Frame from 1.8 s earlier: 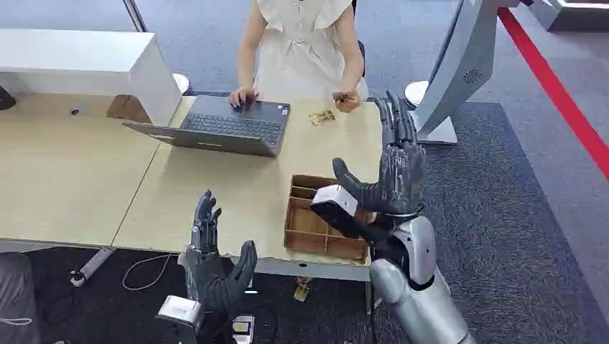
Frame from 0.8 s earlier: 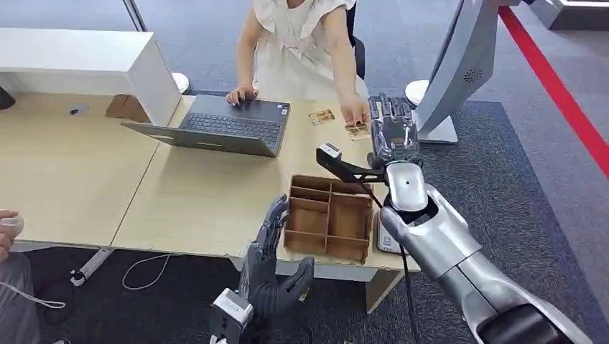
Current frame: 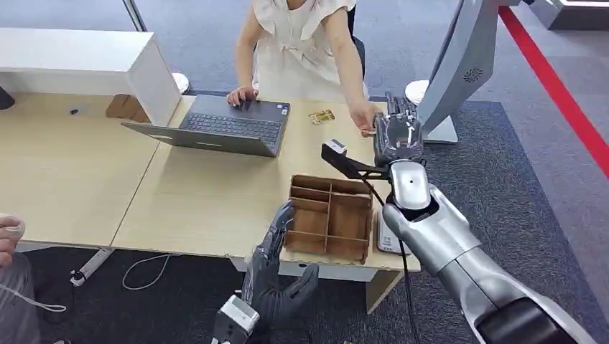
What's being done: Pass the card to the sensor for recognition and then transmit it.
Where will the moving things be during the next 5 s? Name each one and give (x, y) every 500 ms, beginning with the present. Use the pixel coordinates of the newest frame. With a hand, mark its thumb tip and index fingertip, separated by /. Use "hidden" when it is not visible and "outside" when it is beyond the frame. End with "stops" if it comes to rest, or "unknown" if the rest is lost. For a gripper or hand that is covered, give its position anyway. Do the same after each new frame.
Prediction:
left robot hand: (315, 265)/(290, 201) (314, 268)/(290, 202) (307, 269)/(283, 205) (299, 271)/(276, 208) (292, 271)/(268, 209) (286, 270)/(260, 209) (281, 269)/(254, 209) (274, 271)/(245, 212) (266, 273)/(234, 214) (254, 271)/(219, 216) (246, 268)/(210, 216)
right robot hand: (378, 143)/(379, 118) (380, 140)/(379, 126) (393, 153)/(392, 138) (406, 166)/(406, 151) (412, 176)/(412, 162) (408, 183)/(405, 172) (404, 188)/(401, 181) (398, 196)/(394, 187) (389, 201)/(385, 193) (377, 197)/(373, 189) (377, 195)/(374, 187)
human hand on the left: (256, 93)/(244, 100) (256, 93)/(244, 100) (265, 89)/(256, 96) (274, 86)/(268, 92) (279, 86)/(275, 91) (279, 91)/(273, 95) stops
human hand on the right: (369, 129)/(363, 133) (376, 130)/(371, 139) (374, 124)/(373, 133) (373, 118)/(374, 128) (372, 114)/(375, 124) stops
bystander's hand: (19, 220)/(20, 235) (13, 229)/(11, 246) outside outside outside outside outside outside outside outside outside

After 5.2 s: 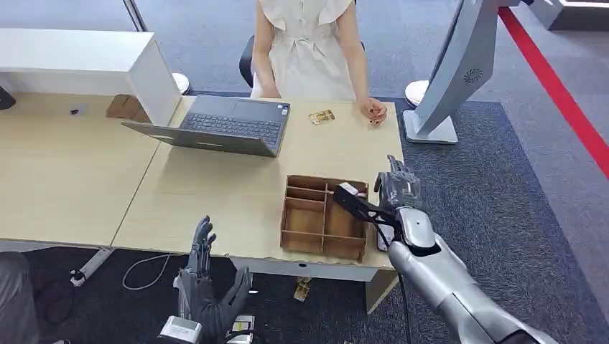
left robot hand: (245, 267)/(207, 217) (242, 268)/(205, 218) (242, 268)/(205, 219) (241, 269)/(205, 219) (240, 271)/(203, 220) (238, 272)/(201, 222) (236, 271)/(198, 222) (234, 272)/(196, 223) (235, 271)/(196, 222) (237, 266)/(198, 218) (244, 264)/(207, 214)
right robot hand: (380, 195)/(376, 187) (402, 194)/(398, 187) (407, 196)/(403, 189) (411, 195)/(406, 187) (414, 194)/(409, 186) (410, 200)/(406, 191) (400, 212)/(395, 205) (395, 218)/(391, 211) (392, 214)/(387, 207) (402, 193)/(398, 185) (397, 159)/(392, 151)

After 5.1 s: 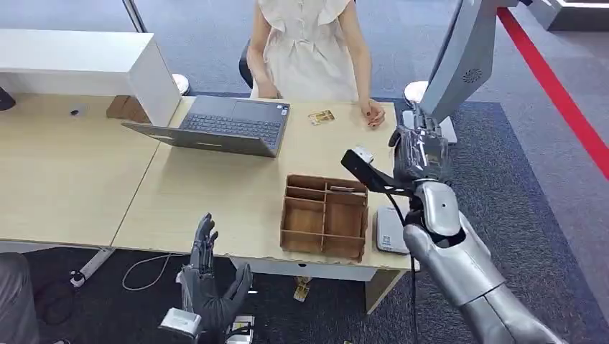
gold card: hidden hidden hidden hidden (355, 105) (354, 104) (349, 105) (348, 106) (344, 108) (336, 111) (330, 113)
left robot hand: (245, 264)/(209, 214) (279, 267)/(252, 210) (306, 277)/(286, 213) (314, 281)/(297, 217) (318, 285)/(304, 219) (313, 280)/(294, 214) (298, 272)/(273, 209) (288, 269)/(262, 209) stops
right robot hand: (395, 152)/(390, 143) (352, 127)/(348, 118) (343, 128)/(339, 119) (349, 131)/(345, 121) (359, 132)/(359, 105) (372, 136)/(383, 80) (387, 155)/(406, 95) (391, 181)/(415, 121) (379, 189)/(401, 128) (361, 188)/(375, 129) (346, 188)/(353, 131)
human hand on the left: (280, 95)/(273, 99) (271, 89)/(266, 95) (263, 90)/(258, 96) (265, 92)/(259, 97) stops
human hand on the right: (366, 115)/(370, 126) (345, 106)/(353, 114) (330, 106)/(337, 111) (346, 114)/(342, 120) (357, 101)/(352, 106) (354, 96)/(356, 102) (348, 99)/(353, 106) (347, 101)/(350, 107) (345, 101)/(348, 108) (343, 103)/(344, 110) (341, 104)/(341, 111)

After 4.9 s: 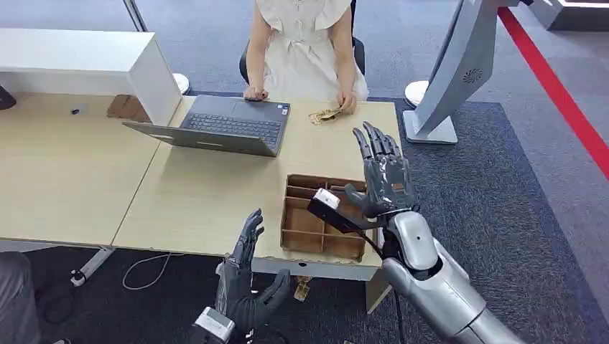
right robot hand: (347, 187)/(355, 129) (343, 193)/(345, 137) (336, 200)/(333, 144) (332, 201)/(328, 147) (334, 202)/(327, 150) (339, 204)/(332, 153) (343, 201)/(335, 151) (340, 198)/(334, 164) (337, 194)/(333, 176) (337, 191)/(334, 180) (344, 179)/(340, 170)

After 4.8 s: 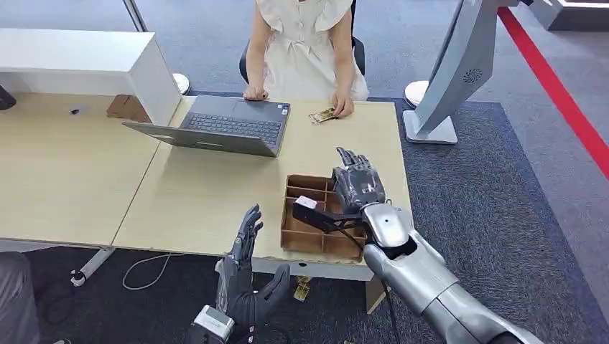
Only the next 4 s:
left robot hand: (285, 265)/(257, 204) (290, 267)/(264, 206) (300, 271)/(277, 208) (316, 277)/(298, 210) (330, 287)/(316, 218) (335, 290)/(322, 220) (337, 291)/(325, 222) (332, 283)/(318, 218) (299, 266)/(274, 207)
right robot hand: (338, 190)/(334, 181) (354, 163)/(349, 153) (371, 145)/(366, 136) (364, 126)/(359, 117) (355, 116)/(349, 106) (360, 119)/(355, 107) (364, 124)/(363, 97) (360, 113)/(379, 51) (344, 163)/(396, 105)
human hand on the right: (334, 107)/(335, 116) (334, 107)/(335, 116) (334, 107)/(335, 116) (336, 106)/(336, 115) (340, 86)/(346, 98) (357, 106)/(353, 114) (361, 101)/(356, 106) (342, 94)/(344, 105) (338, 94)/(340, 103)

